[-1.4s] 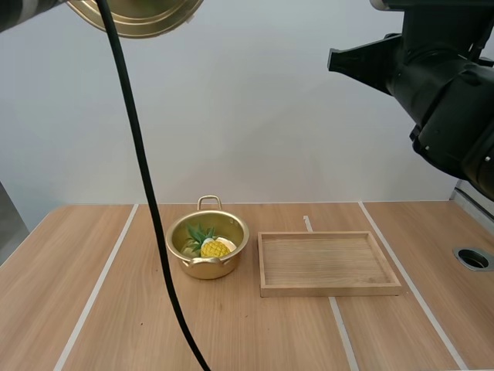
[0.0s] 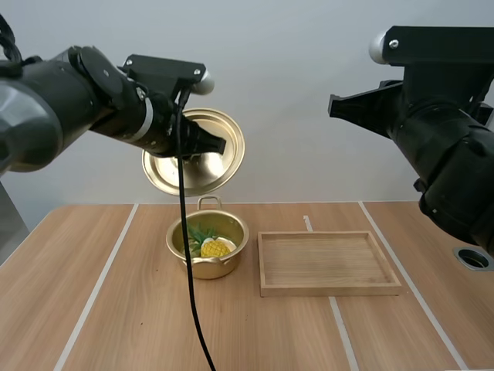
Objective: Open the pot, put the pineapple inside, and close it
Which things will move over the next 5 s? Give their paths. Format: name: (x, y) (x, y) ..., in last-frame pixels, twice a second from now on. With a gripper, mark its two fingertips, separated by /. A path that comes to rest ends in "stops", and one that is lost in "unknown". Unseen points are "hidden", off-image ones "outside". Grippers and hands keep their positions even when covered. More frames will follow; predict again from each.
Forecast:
gold pot lid with black knob: (193, 152) (196, 174) (198, 195) (201, 214) (204, 220) (207, 226) (209, 230) stops
left gripper: (182, 144)/(195, 147) (186, 165)/(199, 169) (190, 187)/(202, 190) (194, 205)/(206, 209) (197, 211)/(209, 215) (200, 217)/(212, 221) (201, 221)/(215, 225) (197, 220)/(219, 226) (194, 219)/(222, 228) (186, 185)/(220, 194) (167, 126)/(213, 134)
right gripper: (381, 86)/(455, 89) (381, 86)/(455, 89) (380, 86)/(454, 89) (380, 86)/(454, 89) (380, 86)/(454, 89) (380, 86)/(454, 89) (380, 85)/(454, 89) (381, 85)/(455, 88) (381, 84)/(455, 87) (386, 81)/(461, 84) (385, 77)/(462, 79)

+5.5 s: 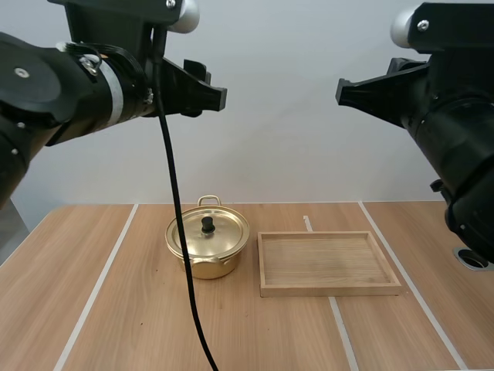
left gripper: (135, 66)/(206, 77) (35, 37)/(139, 48) (8, 100)/(123, 104) (40, 184)/(132, 188) (63, 203)/(144, 208) (72, 214)/(149, 218) (86, 240)/(158, 244) (98, 269)/(167, 273) stops
right gripper: (392, 63)/(474, 66) (413, 48)/(492, 50) (391, 104)/(479, 105) (369, 172)/(446, 172) (362, 199)/(432, 199) (357, 210)/(426, 209) (352, 228)/(419, 226) (352, 245)/(417, 244) (359, 248)/(425, 247) (357, 250)/(422, 250) (343, 254)/(407, 260)

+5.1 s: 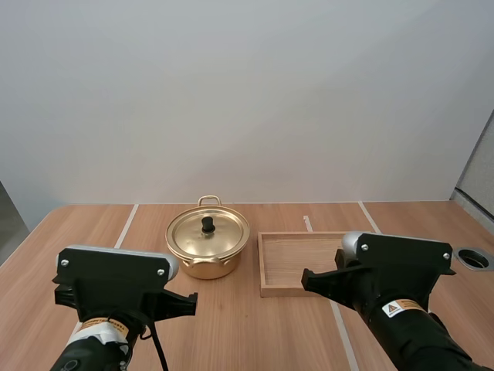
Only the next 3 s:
right gripper: (340, 254)/(404, 262) (343, 264)/(408, 272) (346, 271)/(410, 278) stops

